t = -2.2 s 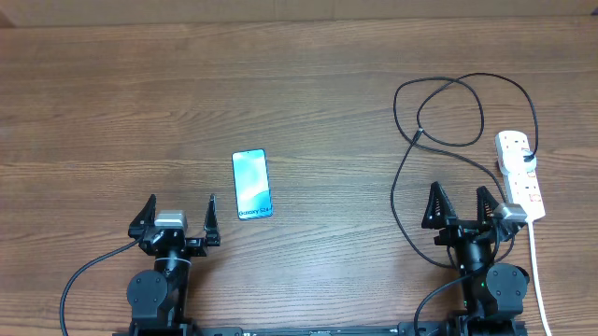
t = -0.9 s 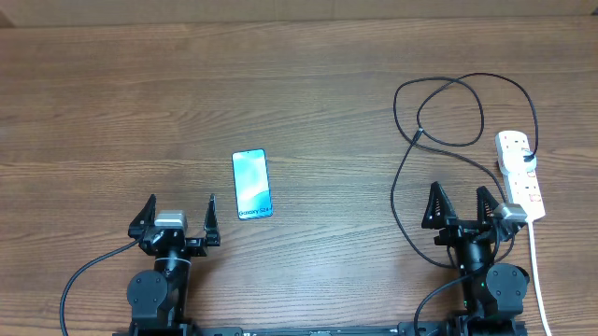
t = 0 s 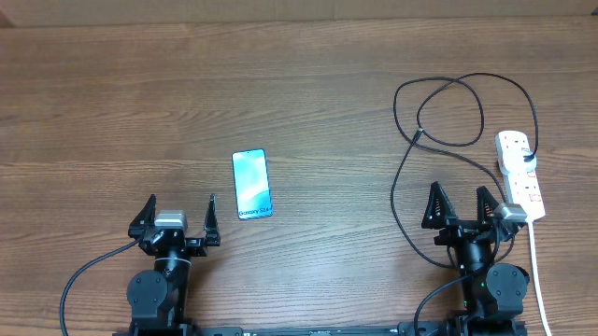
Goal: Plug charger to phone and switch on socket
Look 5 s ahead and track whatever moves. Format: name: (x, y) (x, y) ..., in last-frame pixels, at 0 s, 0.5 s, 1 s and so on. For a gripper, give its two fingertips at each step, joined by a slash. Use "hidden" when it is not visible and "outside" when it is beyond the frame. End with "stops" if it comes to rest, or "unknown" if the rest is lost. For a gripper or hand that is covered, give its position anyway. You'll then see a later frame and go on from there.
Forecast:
robot's left gripper: (156, 196)/(208, 197) (156, 196)/(208, 197) (156, 196)/(208, 197) (162, 194)/(213, 197) (165, 195)/(215, 197) (163, 193)/(213, 195) (164, 191)/(213, 191) (159, 176)/(209, 175) (161, 174)/(211, 171) (187, 159)/(232, 159) (206, 152)/(246, 154)

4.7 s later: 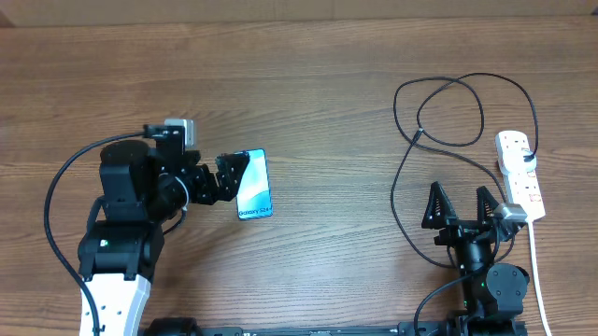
robot's left gripper: (200, 154)/(242, 157) (205, 149)/(247, 148) (201, 150)/(249, 144) (210, 158)/(258, 153) (215, 165)/(262, 162) (217, 162)/(264, 160) (223, 167)/(268, 165) (225, 171)/(270, 167) (228, 175)/(272, 166) (225, 182)/(267, 174) (228, 192)/(269, 187)

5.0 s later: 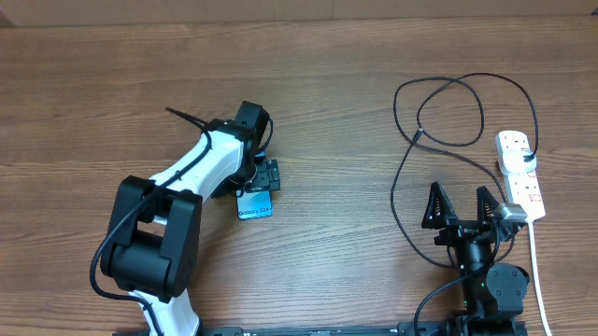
blue-screen Galaxy smartphone: (252, 184) (252, 184) (252, 184) (252, 184) (253, 184) (256, 182) (258, 180) (271, 176) (289, 174) (301, 174) (303, 174)
robot's left gripper: (228, 192)/(269, 187) (234, 192)/(269, 187) (230, 190)/(271, 184) (232, 184)/(270, 179) (237, 187)/(265, 183) (238, 190)/(264, 187) (243, 185)/(270, 181) (257, 182)/(283, 175) (283, 178)/(306, 166) (292, 178)/(314, 164) (293, 178)/(315, 164)

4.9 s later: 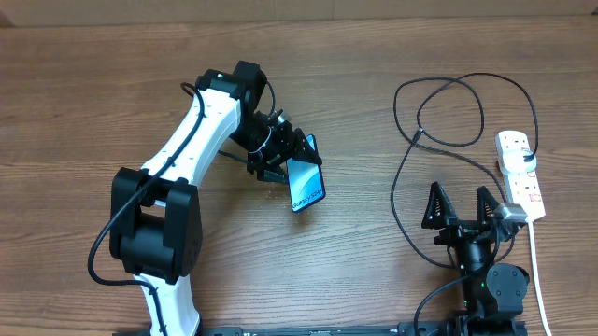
blue-screen Galaxy smartphone: (303, 174) (304, 173) (305, 173) (309, 172) (311, 171) (312, 169) (313, 169) (314, 169) (315, 167) (315, 165) (307, 161)
robot's left gripper: (293, 178)/(315, 164) (294, 177)/(316, 163) (294, 177)/(316, 162) (297, 177)/(318, 162) (302, 175)/(323, 158) (303, 175)/(323, 158) (303, 174)/(323, 158) (305, 174)/(324, 157) (305, 172)/(325, 155) (306, 170)/(325, 153) (297, 166)/(316, 149)

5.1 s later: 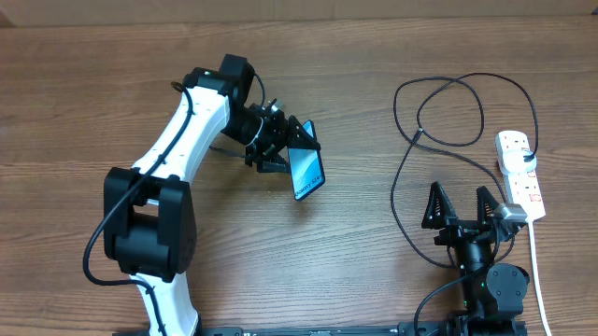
blue-screen Galaxy smartphone: (305, 161) (294, 160) (296, 159) (297, 153) (308, 150) (313, 143) (318, 137) (322, 132) (323, 133) (325, 139) (327, 145)
robot's left gripper: (294, 166)/(313, 150) (286, 166)/(304, 148) (288, 164)/(305, 146) (285, 155)/(303, 139) (299, 156)/(315, 138) (303, 138)/(319, 120) (309, 140)/(325, 122) (312, 142)/(329, 123) (315, 143)/(331, 124) (317, 143)/(334, 124) (321, 139)/(332, 126)
robot's right gripper: (436, 185)/(479, 188) (428, 186)/(466, 187) (391, 215)/(411, 201) (384, 223)/(411, 216) (378, 217)/(407, 199) (373, 194)/(402, 178) (325, 188)/(356, 172) (307, 149)/(337, 139) (313, 141)/(331, 137) (322, 140)/(329, 139) (328, 141)/(328, 141)

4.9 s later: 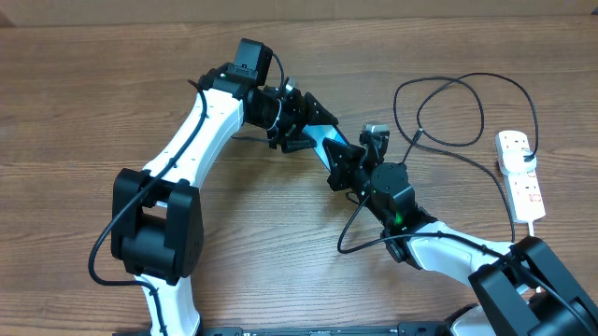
blue-screen Galaxy smartphone: (327, 143) (326, 152) (304, 162) (292, 170) (290, 174) stops
robot's left gripper: (318, 141)/(334, 123) (314, 139)/(332, 119) (252, 133)/(283, 114) (199, 158)/(239, 139) (176, 208)/(221, 186) (245, 204)/(265, 184) (271, 201)/(285, 180) (276, 185)/(286, 167) (275, 181)/(281, 167) (275, 179)/(279, 167) (279, 174)/(280, 170)
robot's right gripper: (328, 141)/(328, 141) (325, 152)/(326, 152) (311, 166)/(311, 166) (299, 172)/(299, 172) (298, 176)/(298, 176) (301, 177)/(301, 177) (295, 175)/(295, 176) stops

